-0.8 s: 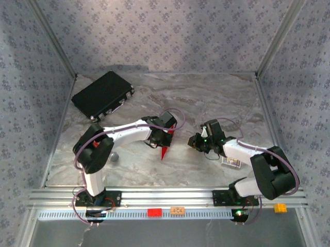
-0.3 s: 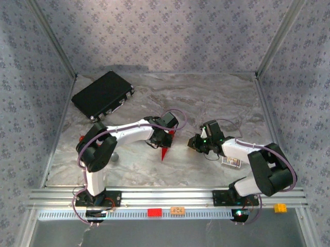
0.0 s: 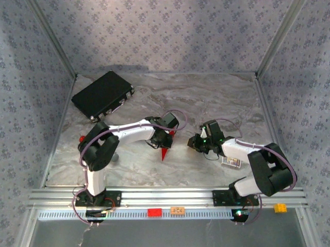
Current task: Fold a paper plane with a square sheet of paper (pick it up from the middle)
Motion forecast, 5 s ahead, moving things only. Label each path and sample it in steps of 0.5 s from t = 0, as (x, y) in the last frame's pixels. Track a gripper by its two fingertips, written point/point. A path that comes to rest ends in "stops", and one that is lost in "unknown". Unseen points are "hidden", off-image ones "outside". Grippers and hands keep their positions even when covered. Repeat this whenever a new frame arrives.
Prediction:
robot's left gripper: (164, 146)/(166, 146) (164, 147)/(166, 147) (164, 148)/(167, 148) (166, 145)/(170, 146) (166, 145)/(171, 145) (165, 145)/(171, 145) (166, 143)/(172, 143) (165, 141)/(172, 141) (144, 128)/(155, 127) (96, 123)/(112, 121) (92, 121)/(108, 119)
robot's right gripper: (188, 144)/(189, 145) (188, 145)/(189, 146) (187, 144)/(189, 146) (190, 141)/(192, 142) (192, 141)/(194, 142) (193, 141)/(195, 142) (195, 141)/(197, 142) (197, 140)/(199, 141) (212, 120)/(222, 124) (228, 123)/(243, 126) (221, 122)/(238, 123)

